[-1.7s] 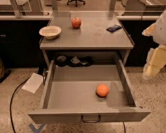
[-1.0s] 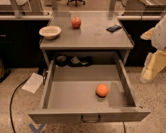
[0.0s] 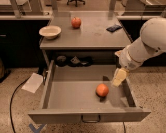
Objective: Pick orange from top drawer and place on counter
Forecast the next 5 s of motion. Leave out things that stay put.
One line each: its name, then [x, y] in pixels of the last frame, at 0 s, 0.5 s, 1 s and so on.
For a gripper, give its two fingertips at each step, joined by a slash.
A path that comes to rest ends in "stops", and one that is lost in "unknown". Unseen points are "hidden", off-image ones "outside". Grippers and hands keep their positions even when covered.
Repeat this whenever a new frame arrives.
robot gripper: [114, 86]/[115, 54] [110, 88]/[113, 57] [106, 90]/[110, 61] [103, 93]/[107, 65] [100, 98]/[104, 71] [97, 103]/[101, 76] [96, 105]/[100, 78] [96, 102]/[101, 76] [97, 100]/[101, 76] [97, 101]/[101, 77] [98, 103]/[102, 78]

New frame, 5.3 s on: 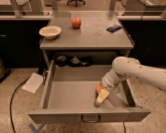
orange: [102, 90] [102, 91] [101, 92] [102, 89] [103, 79] [105, 63] [103, 48] [105, 42] [103, 38] [102, 34] [101, 32]
robot gripper: [98, 104]/[102, 79] [98, 100]/[100, 83] [97, 98]/[99, 87] [98, 94]/[99, 83] [100, 83]/[100, 72] [101, 68]/[101, 56] [100, 52]/[100, 41] [101, 46]/[102, 34] [100, 42]/[101, 31] [98, 38]/[99, 27] [97, 35]/[99, 26]

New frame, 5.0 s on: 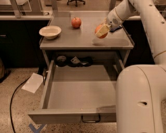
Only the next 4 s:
orange: [101, 32] [98, 36] [97, 37] [97, 37] [96, 36] [96, 36] [96, 36] [96, 37] [95, 38]
robot gripper: [97, 35]/[99, 26] [94, 38]/[96, 29] [92, 39]/[95, 31] [92, 39]/[95, 30] [91, 39]/[94, 30] [91, 39]/[94, 30] [91, 39]/[94, 30] [91, 41]/[95, 29] [91, 43]/[95, 27]

